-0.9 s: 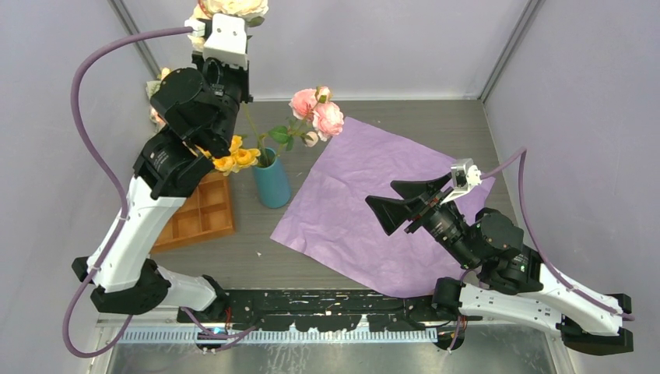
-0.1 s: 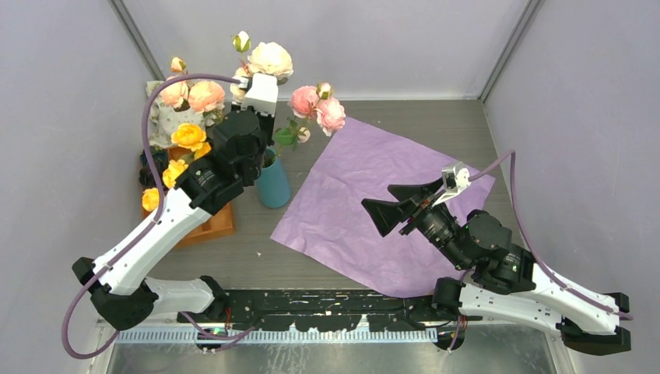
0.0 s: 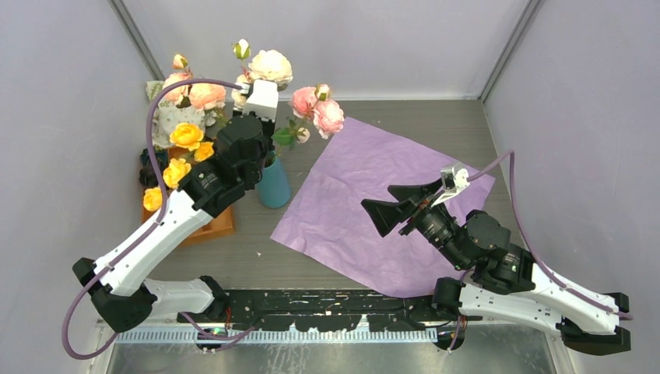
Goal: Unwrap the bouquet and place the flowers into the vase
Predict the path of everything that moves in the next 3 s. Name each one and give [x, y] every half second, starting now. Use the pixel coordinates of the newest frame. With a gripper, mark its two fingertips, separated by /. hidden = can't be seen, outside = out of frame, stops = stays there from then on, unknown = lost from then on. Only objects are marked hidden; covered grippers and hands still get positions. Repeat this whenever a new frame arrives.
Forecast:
cream rose stem: [262, 91] [253, 97] [249, 102] [260, 104] [265, 109] stops
yellow rose stem: [191, 165] [193, 169] [193, 165] [193, 150] [198, 155] stops
robot's left gripper: [258, 115]/[262, 116] [257, 127]/[261, 127] [249, 135]/[261, 135] [240, 120]/[264, 119] [229, 93]/[256, 93] [146, 94]/[167, 97] [33, 213]/[39, 216]
robot's right gripper: [361, 199]/[385, 186] [360, 200]/[385, 187] [360, 201]/[385, 188] [360, 201]/[386, 189] [361, 200]/[387, 189] [384, 181]/[416, 182] [444, 171]/[472, 185]

